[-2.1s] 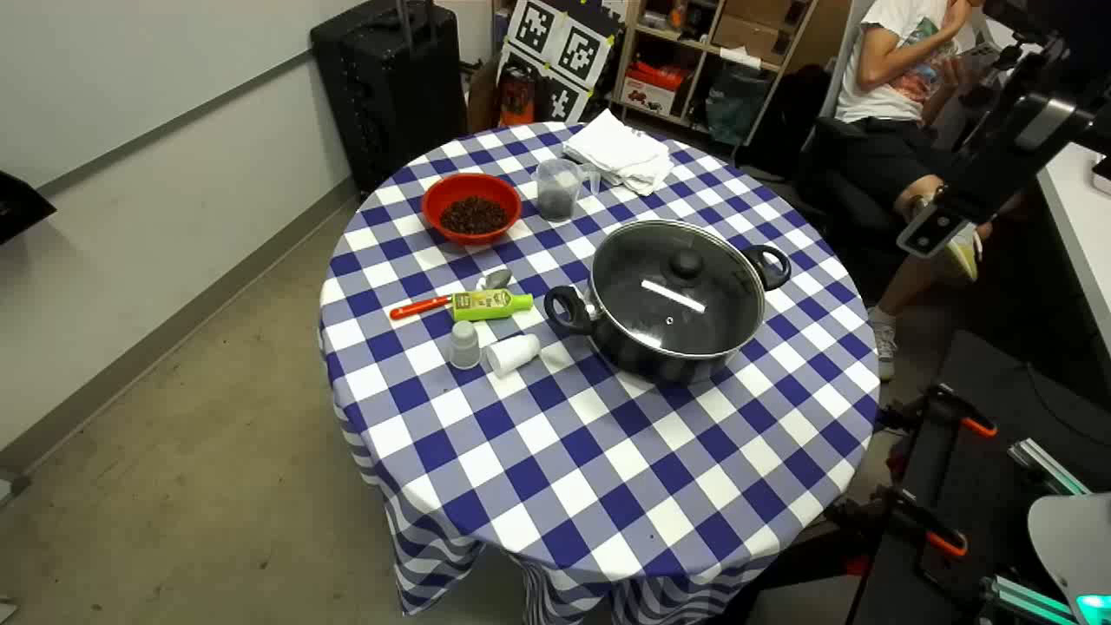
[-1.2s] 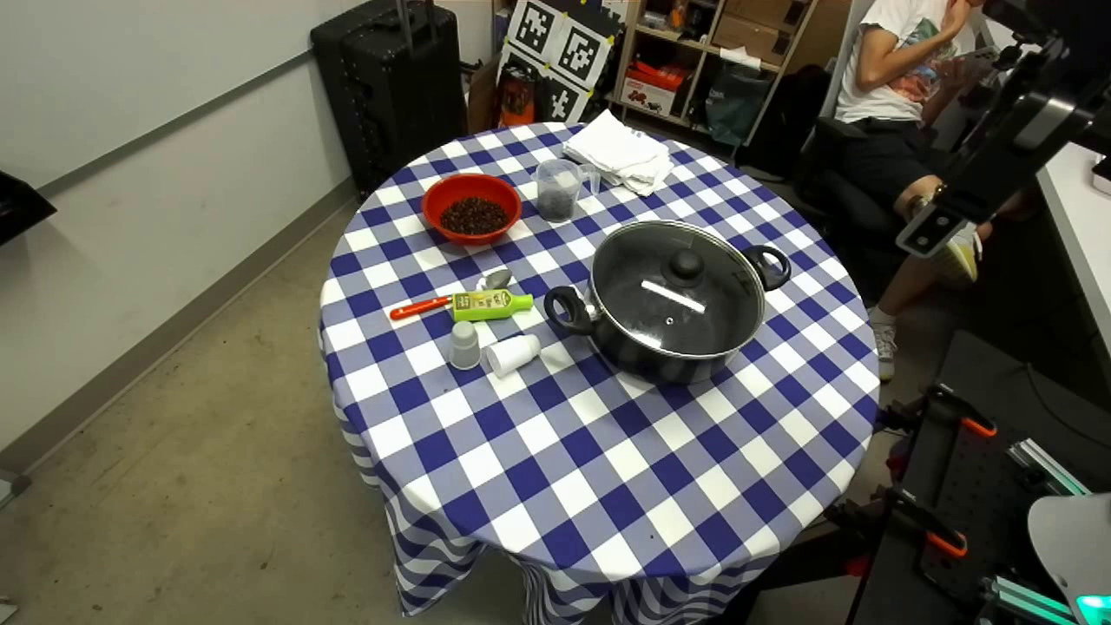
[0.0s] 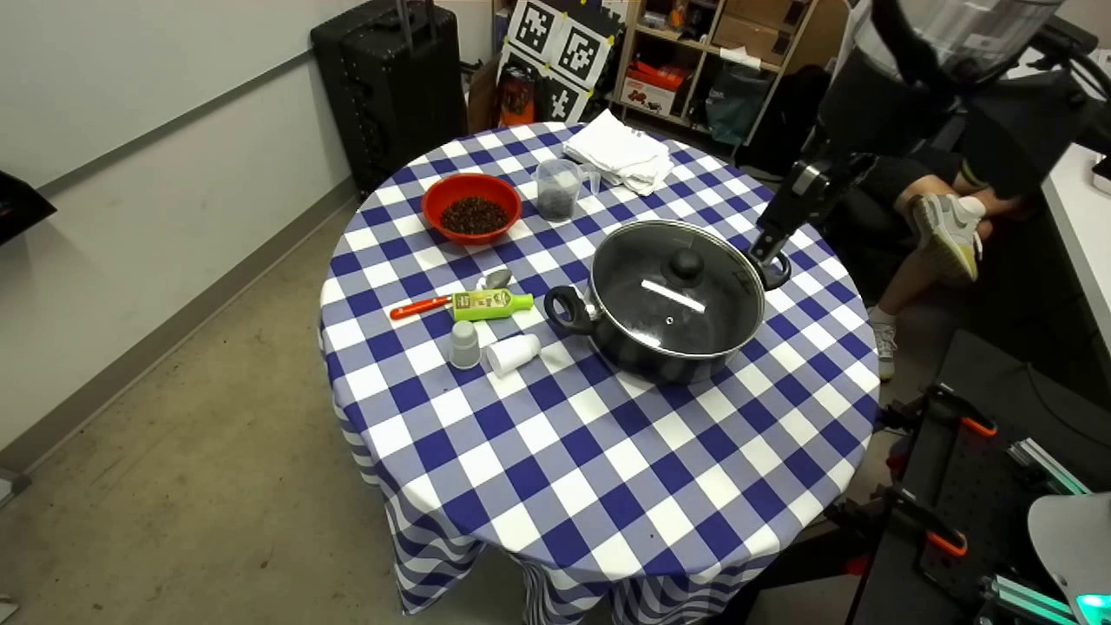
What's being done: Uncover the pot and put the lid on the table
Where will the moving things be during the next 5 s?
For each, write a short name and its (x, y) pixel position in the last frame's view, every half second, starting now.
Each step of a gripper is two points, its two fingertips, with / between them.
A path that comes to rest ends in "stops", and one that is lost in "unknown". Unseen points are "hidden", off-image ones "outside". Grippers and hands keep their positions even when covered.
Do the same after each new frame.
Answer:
glass lid with black knob: (677, 286) (677, 286) (677, 286) (677, 286) (677, 287) (676, 288) (682, 283) (723, 250) (765, 301) (806, 352) (840, 394)
gripper: (806, 218)/(759, 254) (759, 234)/(709, 259) (731, 229)/(679, 249) (711, 239)/(660, 259) (701, 250)/(653, 269) (694, 262)/(668, 274) (696, 259)/(670, 271) (748, 209)/(721, 223) (850, 267)/(824, 287) (870, 372)/(845, 388) (861, 361)/(834, 370)

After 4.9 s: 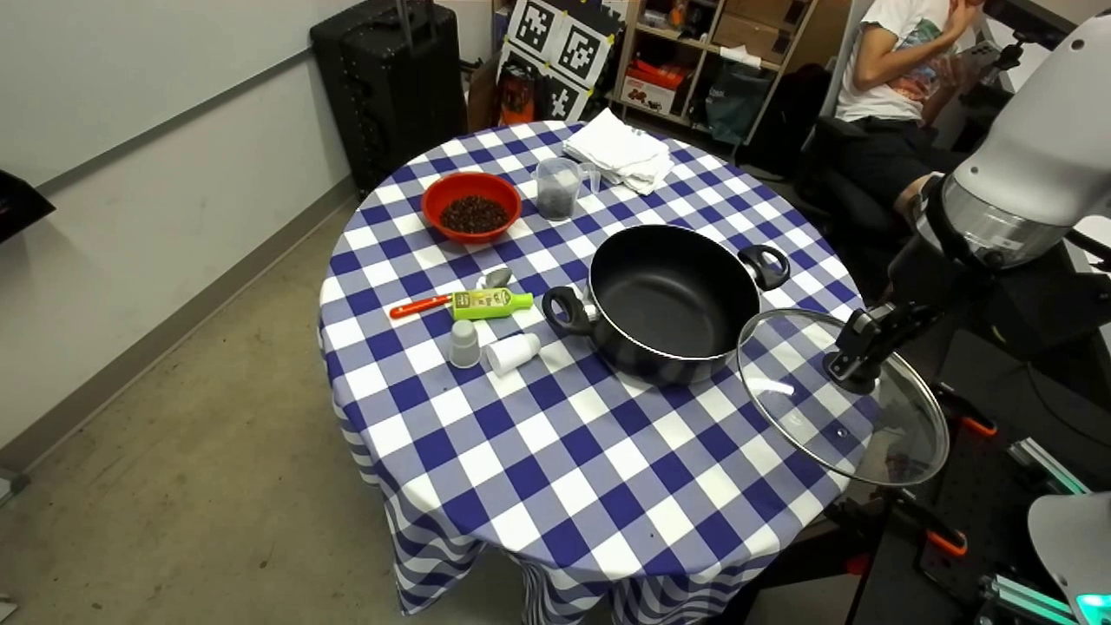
glass lid with black knob: (842, 396) (829, 382) (823, 380) (829, 375) (864, 354) (902, 352) (889, 367) (876, 382) (858, 384) (839, 377) (823, 371)
gripper: (862, 364)/(835, 373) (856, 361)/(827, 366) (852, 364)/(822, 366) (853, 362)/(823, 363) (895, 325)/(860, 326) (934, 328)/(897, 330) (929, 353)/(893, 357) (905, 370)/(871, 375) (879, 365)/(847, 367) (862, 360)/(831, 359) (845, 358)/(814, 354)

